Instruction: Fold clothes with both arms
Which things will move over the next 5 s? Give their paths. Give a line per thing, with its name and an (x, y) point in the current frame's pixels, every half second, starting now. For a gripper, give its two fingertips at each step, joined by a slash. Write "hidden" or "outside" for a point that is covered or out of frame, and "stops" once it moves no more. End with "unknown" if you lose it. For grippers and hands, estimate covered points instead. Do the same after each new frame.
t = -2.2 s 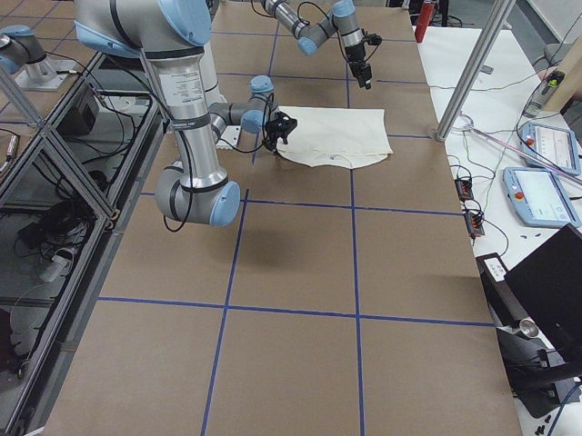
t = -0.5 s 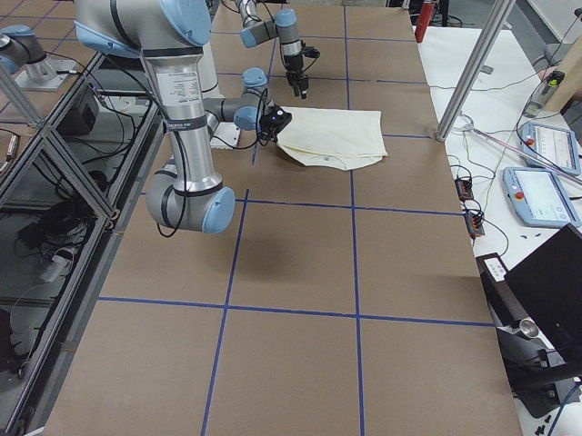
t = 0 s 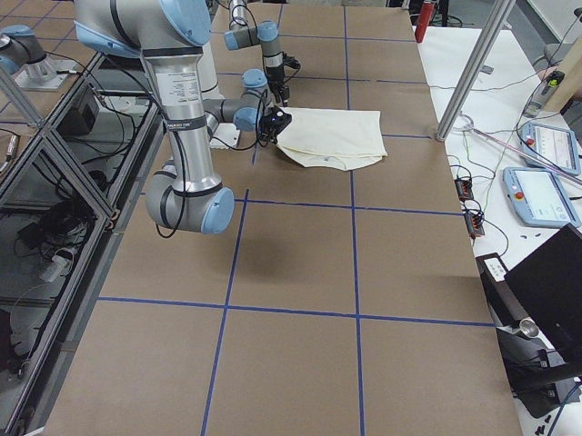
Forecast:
cream cloth garment: (332, 137) (331, 137) (331, 137) (330, 136) (325, 135) (320, 133) (326, 134) (332, 136) (337, 137) (342, 138) (346, 138)
robot's left gripper: (280, 104)/(287, 107) (274, 107)/(280, 112) (272, 110)/(276, 114) (274, 110)/(274, 110) (270, 97)/(271, 97) (279, 83)/(280, 83) (300, 86)/(301, 86) (322, 88)/(323, 88) (341, 98)/(341, 98) (355, 103)/(355, 103) (366, 96)/(367, 97)
robot's right gripper: (276, 143)/(275, 144) (276, 143)/(276, 143) (276, 143)/(275, 143) (276, 141)/(275, 142) (269, 133)/(269, 133) (277, 125)/(277, 125) (306, 123)/(306, 123) (327, 131)/(326, 131) (344, 144)/(344, 144) (355, 152)/(355, 152) (358, 154)/(358, 154)

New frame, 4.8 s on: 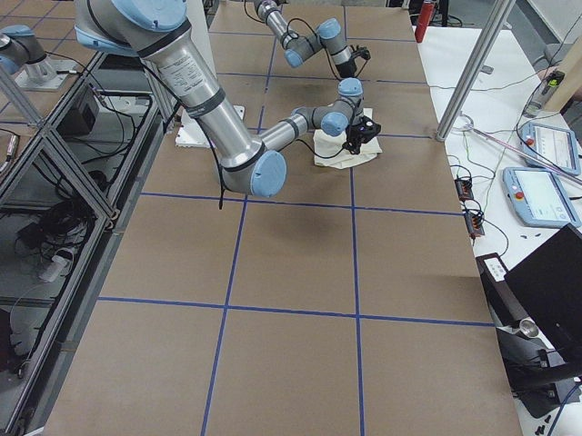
robot's left gripper: (361, 100)/(362, 101) (369, 88)/(372, 90) (361, 90)/(361, 90) (348, 107)/(348, 107) (335, 115)/(335, 115) (319, 116)/(319, 116) (308, 111)/(308, 111) (330, 100)/(330, 100) (351, 96)/(351, 97) (361, 98)/(362, 99) (362, 105)/(363, 106)

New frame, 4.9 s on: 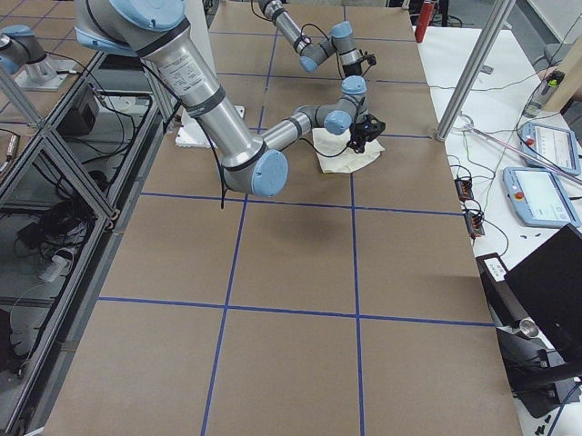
robot's left gripper: (363, 104)/(364, 105) (356, 110)/(358, 113) (353, 114)/(354, 115) (361, 105)/(361, 106) (365, 100)/(365, 100) (368, 101)/(368, 101) (369, 85)/(370, 87) (359, 52)/(358, 54) (357, 10)/(353, 16) outside outside
robot's right gripper: (362, 152)/(362, 152) (362, 152)/(362, 152) (362, 151)/(362, 152) (365, 150)/(365, 150) (367, 151)/(366, 152) (370, 150)/(366, 153) (376, 143)/(363, 157) (367, 177)/(361, 197) (365, 233)/(366, 259) (346, 266)/(348, 296) (329, 268)/(329, 300)

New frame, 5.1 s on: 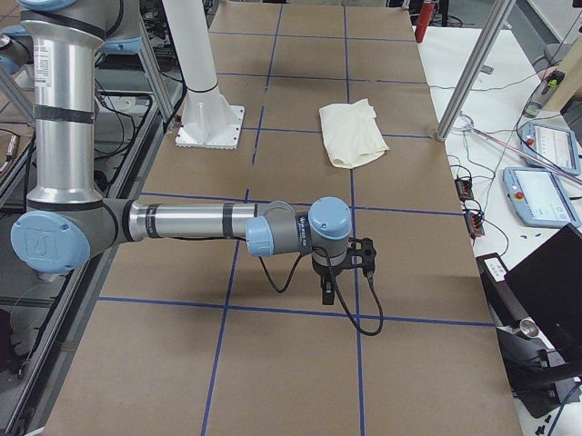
robot's right gripper: (328, 268)/(328, 299) (326, 261)/(326, 291) (321, 256)/(320, 286) (320, 254)/(318, 283) (321, 255)/(320, 285) (321, 258)/(320, 287) (321, 259)/(321, 288) (329, 251)/(330, 280) (332, 251)/(333, 280) stops

